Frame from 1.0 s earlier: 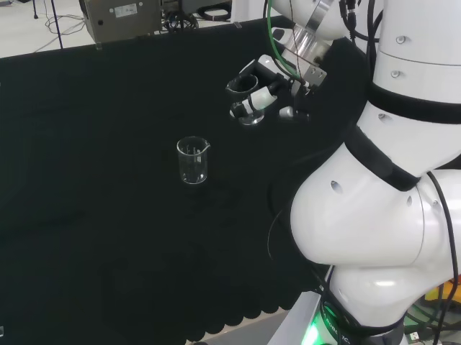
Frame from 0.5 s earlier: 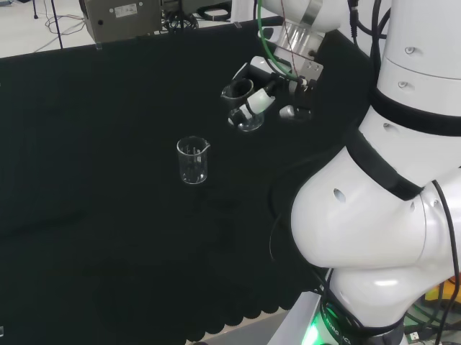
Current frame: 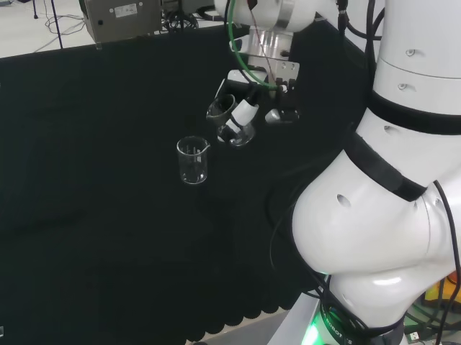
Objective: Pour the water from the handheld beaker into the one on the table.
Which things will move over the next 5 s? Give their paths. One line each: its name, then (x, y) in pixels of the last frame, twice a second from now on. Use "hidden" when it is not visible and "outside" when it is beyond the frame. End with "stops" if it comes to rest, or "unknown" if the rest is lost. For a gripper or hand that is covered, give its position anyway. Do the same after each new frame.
clear glass beaker: (230, 121) (227, 128) (227, 130) (227, 130) (225, 128) (223, 127) (221, 128) (219, 128) (216, 128) stops
robot's hand: (216, 130) (214, 141) (217, 144) (218, 143) (217, 142) (216, 142) (215, 144) (214, 143) (212, 143) stops

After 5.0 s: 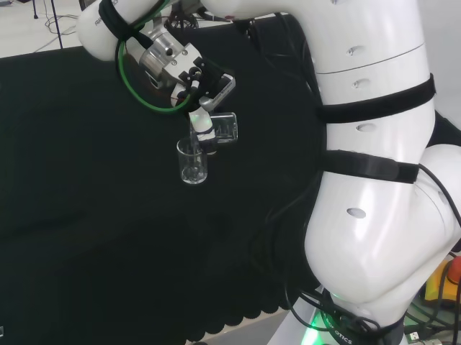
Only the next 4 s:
clear glass beaker: (213, 129) (215, 127) (217, 126) (218, 126) (217, 126) (213, 126) (207, 125) (208, 123) (208, 121)
robot's hand: (211, 144) (213, 144) (215, 142) (215, 142) (214, 141) (212, 141) (204, 141) (201, 141) (203, 136)

